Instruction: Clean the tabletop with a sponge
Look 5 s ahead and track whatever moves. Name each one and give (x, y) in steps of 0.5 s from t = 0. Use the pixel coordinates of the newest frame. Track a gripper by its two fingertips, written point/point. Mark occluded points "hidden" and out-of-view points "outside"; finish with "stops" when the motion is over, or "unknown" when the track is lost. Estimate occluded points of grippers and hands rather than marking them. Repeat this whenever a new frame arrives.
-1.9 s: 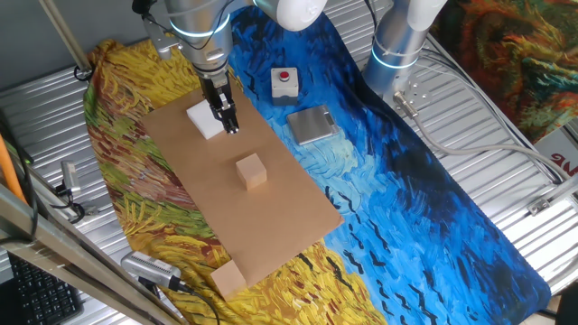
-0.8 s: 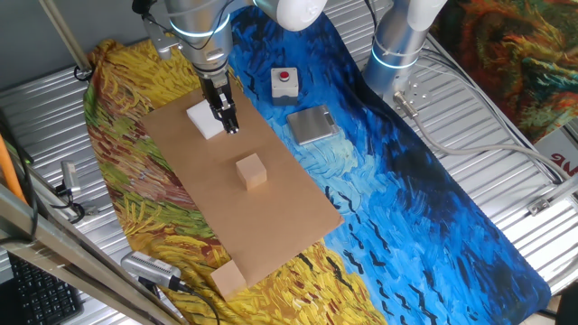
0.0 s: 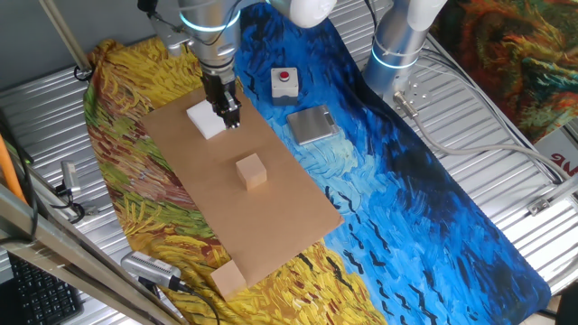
gripper: (231, 130)/(216, 109) (225, 124)/(221, 119) (224, 120)/(224, 120) (225, 120)/(225, 120) (226, 119)/(226, 119) (226, 119)/(226, 119) (224, 118)/(224, 118) (210, 104)/(210, 104) (194, 106)/(194, 106) (201, 106)/(201, 106) (205, 111)/(205, 111)

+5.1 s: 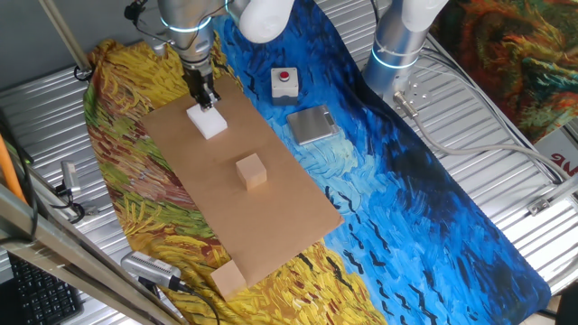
gripper: (205, 112)/(205, 112) (205, 113)/(205, 113) (206, 112)/(205, 112) (208, 114)/(204, 110) (211, 118)/(199, 105) (215, 120)/(195, 98) (215, 121)/(196, 99) (215, 125)/(196, 103) stops

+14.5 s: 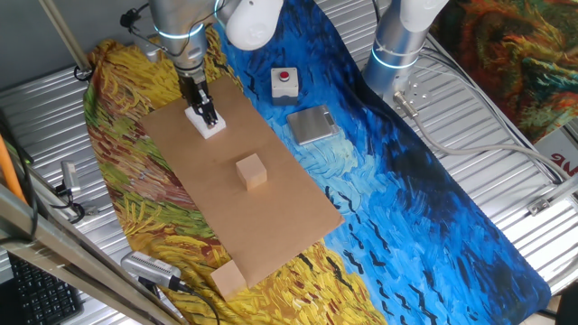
gripper: (210, 128)/(192, 107) (211, 127)/(190, 107) (215, 123)/(189, 106) (217, 119)/(186, 109) (217, 115)/(187, 116) (219, 112)/(187, 120) (221, 110)/(189, 122) (221, 112)/(189, 125) stops

